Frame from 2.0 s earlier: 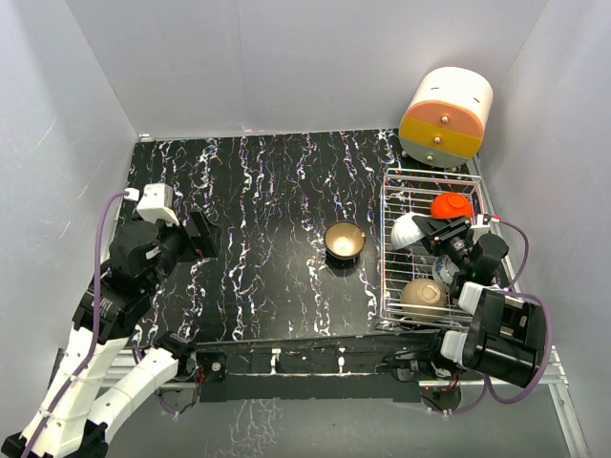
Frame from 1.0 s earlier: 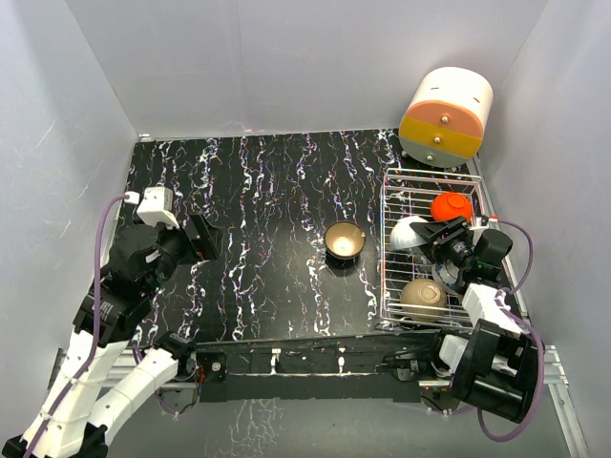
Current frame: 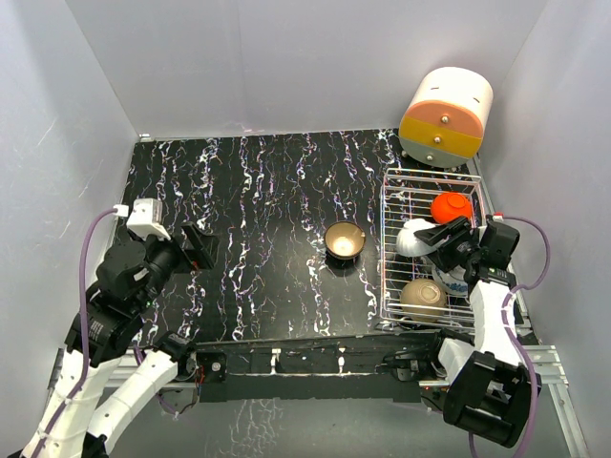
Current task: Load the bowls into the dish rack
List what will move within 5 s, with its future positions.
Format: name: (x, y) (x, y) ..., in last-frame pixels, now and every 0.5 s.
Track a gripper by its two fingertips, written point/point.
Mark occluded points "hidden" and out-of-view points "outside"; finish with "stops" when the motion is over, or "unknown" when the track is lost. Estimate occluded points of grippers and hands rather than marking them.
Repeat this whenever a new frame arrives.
white bowl: (417, 238) (418, 240) (426, 240) (433, 239) (439, 239) stops
robot's left gripper: (185, 234)/(219, 233) (185, 238)/(218, 237) (185, 239)/(218, 238) (186, 240)/(219, 239) (185, 240)/(219, 239) (185, 240)/(219, 239) (186, 240)/(219, 240) (190, 243)/(223, 242) (191, 241)/(224, 241) (197, 239)/(229, 239) (201, 235)/(233, 236)
robot's right gripper: (418, 234)/(425, 248) (417, 238)/(426, 254) (412, 236)/(422, 254) (414, 232)/(427, 254) (413, 229)/(424, 252) (410, 230)/(420, 253) (405, 239)/(415, 261) (397, 229)/(407, 248) (401, 195)/(416, 212) (416, 193)/(448, 205) (426, 211)/(461, 218)

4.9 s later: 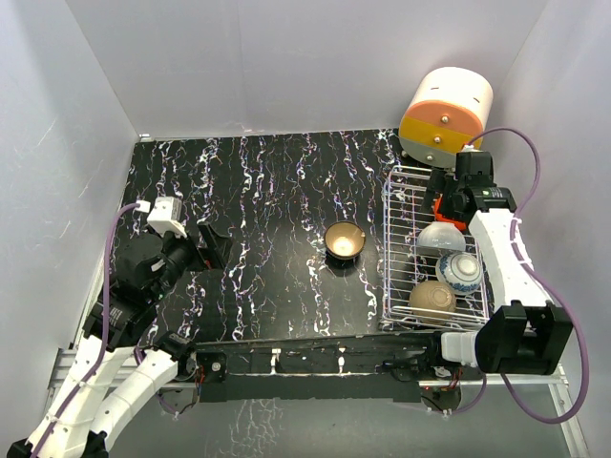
white bowl: (441, 239) (441, 239) (441, 239) (438, 240) (431, 243) (419, 254) (415, 260) stops
robot's left gripper: (201, 236)/(233, 236) (202, 235)/(234, 236) (205, 234)/(237, 235) (205, 233)/(237, 234) (204, 234)/(236, 235) (201, 237)/(233, 238) (200, 238)/(233, 239) (201, 237)/(233, 238) (192, 231)/(226, 229) (182, 234)/(216, 230) (181, 234)/(216, 231)
robot's right gripper: (428, 209)/(463, 217) (418, 216)/(453, 221) (425, 218)/(457, 222) (435, 217)/(450, 219) (437, 220)/(442, 221) (422, 229)/(426, 230) (421, 226)/(430, 229) (409, 205)/(427, 210) (329, 220)/(346, 215) (321, 242)/(333, 238) (324, 246)/(330, 243)

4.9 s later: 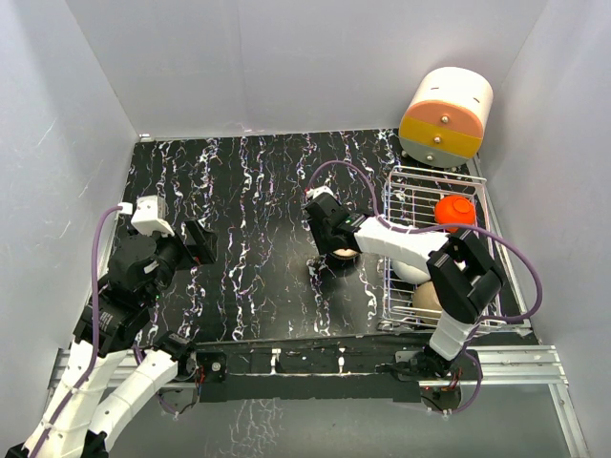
dark brown bowl with cream interior: (345, 241) (345, 241) (365, 203) (398, 203) (407, 204) (406, 204) (406, 209) (411, 214) (417, 219) (422, 222) (422, 224)
robot's right gripper: (323, 246)/(330, 243) (328, 247)/(331, 245) (325, 210)/(327, 210) (396, 190)/(397, 191) (408, 191)/(407, 192) (410, 193)/(410, 194) (411, 196)/(411, 198) (416, 210)/(415, 215) (424, 206)/(429, 226) (422, 210)/(431, 234) (425, 216)/(441, 238)

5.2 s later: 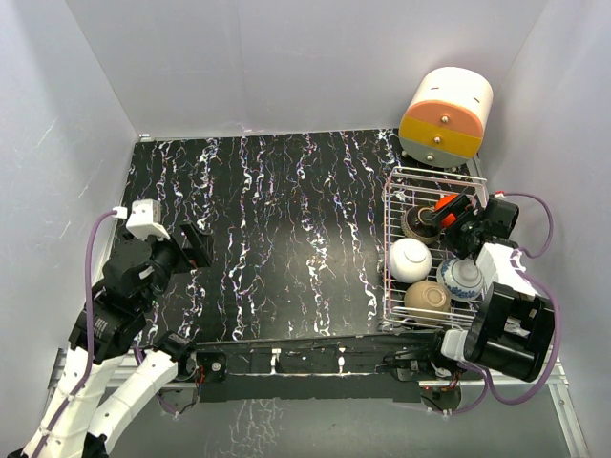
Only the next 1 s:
robot's right gripper: (425, 218)/(443, 240) (413, 210)/(433, 230) (403, 193)/(432, 206)

